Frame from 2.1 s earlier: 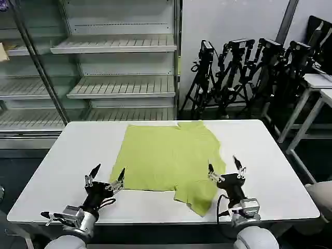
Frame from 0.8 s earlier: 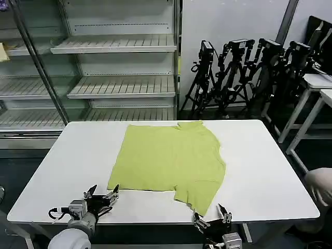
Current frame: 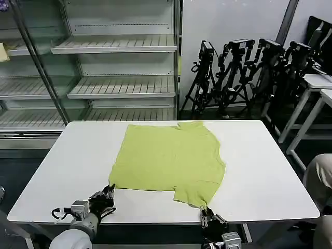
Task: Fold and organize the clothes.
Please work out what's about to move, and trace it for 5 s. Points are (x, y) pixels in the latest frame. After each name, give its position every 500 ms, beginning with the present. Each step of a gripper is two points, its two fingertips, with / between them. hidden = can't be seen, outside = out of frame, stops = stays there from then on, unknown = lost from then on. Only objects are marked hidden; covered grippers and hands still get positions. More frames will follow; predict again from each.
lime green T-shirt: (171, 160) (171, 158) (171, 152) (171, 147) (171, 146) (171, 146) (170, 146) (170, 146) (170, 146) (170, 148) (167, 158)
robot's left gripper: (113, 184)/(113, 184) (116, 171)/(117, 171) (119, 155)/(119, 155) (118, 150)/(118, 150) (120, 149)/(120, 149) (113, 150)/(129, 150) (109, 148)/(126, 149) (115, 155)/(115, 155) (115, 162)/(115, 162) (114, 164)/(114, 164) (112, 179)/(112, 179)
robot's right gripper: (204, 204)/(204, 204) (204, 182)/(204, 182) (200, 158)/(200, 158) (202, 149)/(202, 149) (204, 144)/(204, 144) (196, 146)/(213, 143) (202, 149)/(218, 147) (214, 163)/(215, 162) (214, 167)/(214, 167) (216, 169)/(216, 169) (215, 178)/(215, 178)

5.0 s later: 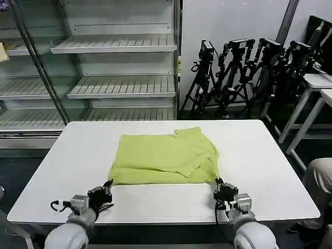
lime green T-shirt: (167, 158) (164, 172) (162, 181) (162, 182) (162, 182) (162, 182) (162, 182) (162, 181) stops
robot's left gripper: (112, 179)/(112, 179) (99, 197)/(99, 197) (86, 204)/(107, 206) (86, 185)/(108, 188) (101, 164)/(119, 169) (103, 153)/(119, 157) (104, 149)/(119, 152) (112, 149)/(113, 149) (113, 151)/(113, 151) (114, 150)/(114, 150) (111, 149)/(111, 149)
robot's right gripper: (215, 178)/(215, 178) (218, 194)/(218, 194) (212, 208)/(232, 203) (214, 188)/(235, 184) (201, 151)/(220, 149) (195, 137)/(212, 135) (196, 140)/(211, 138) (201, 140)/(201, 140) (198, 142)/(198, 142) (198, 140)/(198, 140) (200, 140)/(200, 140)

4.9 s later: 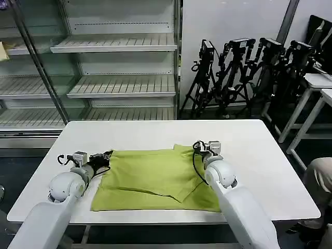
lime green T-shirt: (160, 180) (159, 183) (158, 187) (158, 188) (159, 188) (159, 188) (159, 188) (159, 188) (159, 188) (140, 187) (125, 185)
robot's left gripper: (112, 149)/(112, 149) (110, 154)/(110, 154) (110, 164)/(110, 164) (110, 170)/(110, 170) (109, 173)/(109, 173) (102, 171)/(119, 174) (95, 176)/(114, 175) (105, 182)/(105, 182) (112, 182)/(112, 182) (94, 177)/(95, 177) (72, 164)/(73, 164)
robot's right gripper: (199, 140)/(199, 140) (203, 145)/(203, 145) (205, 158)/(205, 158) (206, 168)/(206, 168) (207, 170)/(207, 170) (199, 175)/(217, 172) (202, 178)/(221, 175) (204, 182)/(224, 179) (204, 183)/(223, 180) (204, 180)/(224, 178) (206, 179)/(226, 176)

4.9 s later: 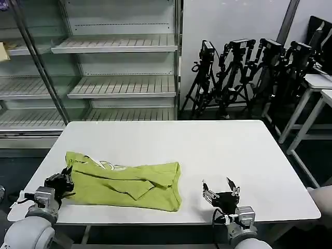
lime green T-shirt: (122, 185) (137, 186) (144, 185) (148, 185) (150, 185) stops
robot's left gripper: (70, 166)/(71, 166) (103, 166)/(103, 166) (136, 171)/(136, 171) (153, 170)/(153, 170) (160, 168)/(160, 168) (158, 166)/(175, 171) (157, 162)/(174, 166) (131, 156)/(150, 159) (118, 170)/(136, 170) (127, 177)/(127, 177) (133, 179)/(134, 179)
robot's right gripper: (205, 179)/(225, 176) (208, 178)/(227, 176) (211, 175)/(231, 173) (222, 169)/(243, 167) (226, 167)/(247, 165) (227, 167)/(249, 165) (227, 167)/(248, 165) (225, 165)/(246, 163) (223, 165)/(245, 163) (224, 166)/(245, 164) (225, 167)/(246, 165)

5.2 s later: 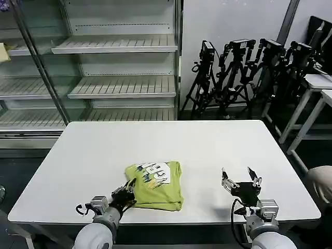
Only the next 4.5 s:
lime green T-shirt: (153, 186) (113, 177) (70, 168) (95, 175) (133, 181) (151, 176) (164, 179) stops
robot's left gripper: (134, 179)/(134, 179) (113, 169)/(113, 169) (49, 146)/(49, 146) (105, 166)/(105, 166) (152, 169)/(152, 170) (162, 159)/(180, 166) (170, 148)/(189, 154) (145, 141)/(164, 146) (117, 141)/(136, 146) (112, 143)/(132, 148)
robot's right gripper: (225, 167)/(246, 165) (223, 166)/(244, 165) (221, 166)/(242, 165) (224, 168)/(245, 166) (228, 163)/(250, 161) (242, 151)/(266, 150) (239, 141)/(262, 140) (227, 138)/(248, 136) (225, 140)/(244, 137) (219, 142)/(237, 140)

